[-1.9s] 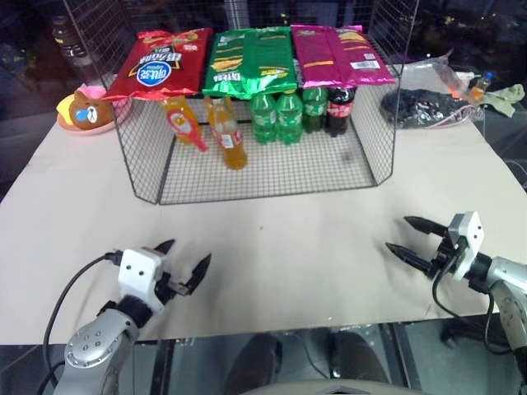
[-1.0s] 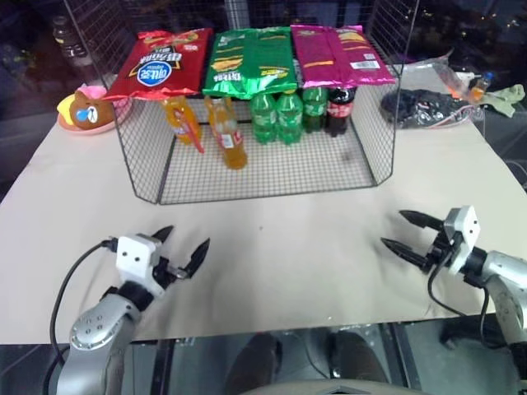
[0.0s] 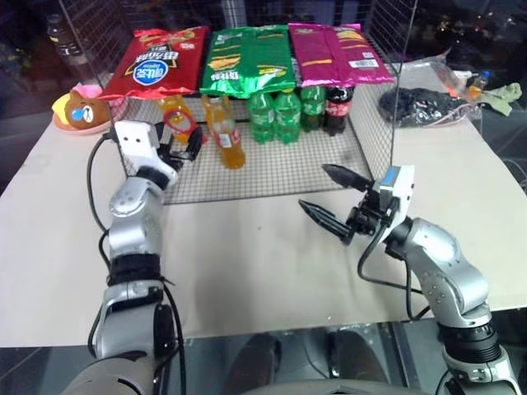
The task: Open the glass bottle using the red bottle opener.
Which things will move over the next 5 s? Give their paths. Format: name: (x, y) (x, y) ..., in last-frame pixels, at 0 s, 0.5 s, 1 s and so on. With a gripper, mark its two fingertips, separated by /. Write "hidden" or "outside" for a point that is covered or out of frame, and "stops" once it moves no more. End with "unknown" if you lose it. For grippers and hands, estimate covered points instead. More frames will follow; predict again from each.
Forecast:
red bottle opener: (183, 125) (173, 127) (165, 128) (206, 151) (246, 175) (273, 192) (277, 195) (287, 187) (324, 169) (344, 154) (344, 155)
left gripper: (161, 123)/(199, 127) (166, 120)/(188, 121) (171, 116)/(180, 114) (219, 143)/(227, 143) (266, 170)/(273, 172) (296, 190)/(302, 194) (297, 195)/(304, 199) (287, 181)/(299, 188) (234, 149)/(260, 159) (208, 124)/(241, 134) (221, 125)/(245, 132)
right gripper: (322, 166)/(298, 201) (323, 166)/(299, 199) (324, 165)/(300, 198) (309, 183)/(288, 211) (294, 200)/(277, 224) (284, 213)/(272, 231) (284, 217)/(281, 223) (292, 209)/(289, 214) (324, 192)/(320, 196) (340, 178)/(337, 181) (341, 179)/(338, 182)

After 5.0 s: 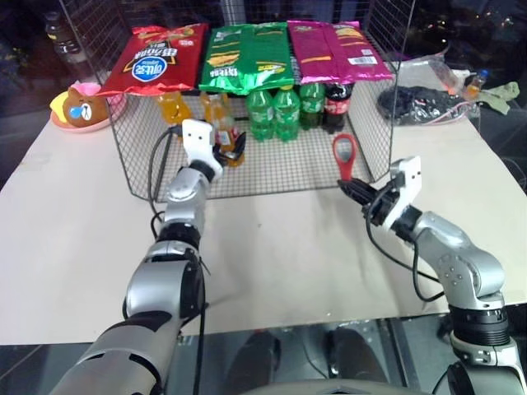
red bottle opener: (344, 155) (348, 154) (354, 151) (355, 149) (346, 150) (309, 159) (300, 169) (308, 159) (315, 150) (302, 157) (294, 166)
glass bottle of orange soda: (226, 132) (246, 153) (273, 179) (279, 193) (282, 197) stops
metal bottle cap: hidden hidden (264, 140) (276, 160) (280, 165) (280, 166) (270, 169) (276, 166) (280, 164) stops
left gripper: (221, 125)/(245, 132) (243, 145)/(265, 157) (268, 170)/(290, 189) (273, 174)/(299, 200) (271, 171)/(301, 198) (272, 170)/(302, 196) (272, 175)/(305, 198) (273, 165)/(307, 191) (276, 165)/(300, 183) (278, 169)/(296, 182) (279, 170)/(296, 183)
right gripper: (341, 179)/(338, 182) (345, 176)/(342, 180) (352, 172)/(347, 176) (353, 170)/(348, 174) (347, 167)/(342, 171) (322, 163)/(317, 170) (317, 166)/(314, 176) (326, 158)/(322, 168) (331, 151)/(327, 161) (320, 155)/(317, 166) (312, 163)/(308, 174)

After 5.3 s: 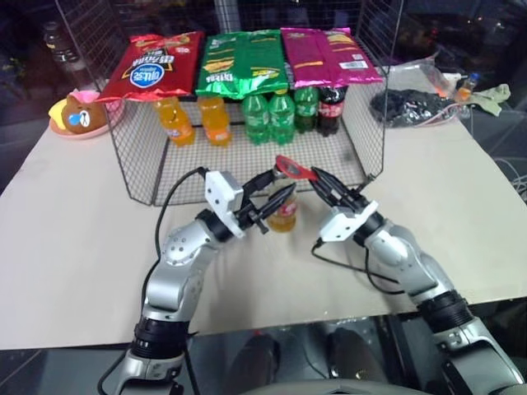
red bottle opener: (295, 169) (290, 168) (291, 163) (293, 161) (295, 159) (305, 150) (325, 114) (332, 111) (335, 118) (343, 150) (352, 190)
glass bottle of orange soda: (282, 198) (281, 197) (282, 197) (284, 196) (287, 195) (290, 194) (291, 194) (289, 195) stops
metal bottle cap: (282, 169) (278, 168) (280, 167) (281, 165) (283, 164) (293, 158) (286, 228) (273, 245) (260, 245) stops
left gripper: (279, 170)/(296, 184) (276, 170)/(293, 183) (277, 168)/(294, 181) (279, 167)/(296, 180) (280, 166)/(297, 179) (287, 164)/(305, 177) (289, 164)/(306, 178) (284, 169)/(307, 188) (278, 174)/(308, 199) (261, 184)/(291, 211) (241, 197)/(270, 225)
right gripper: (311, 167)/(308, 178) (306, 167)/(302, 178) (308, 154)/(308, 166) (310, 149)/(311, 161) (312, 146)/(314, 158) (325, 136)/(327, 147) (344, 102)/(343, 117) (346, 109)/(343, 121) (343, 127)/(338, 133) (351, 163)/(346, 169) (360, 207)/(356, 213)

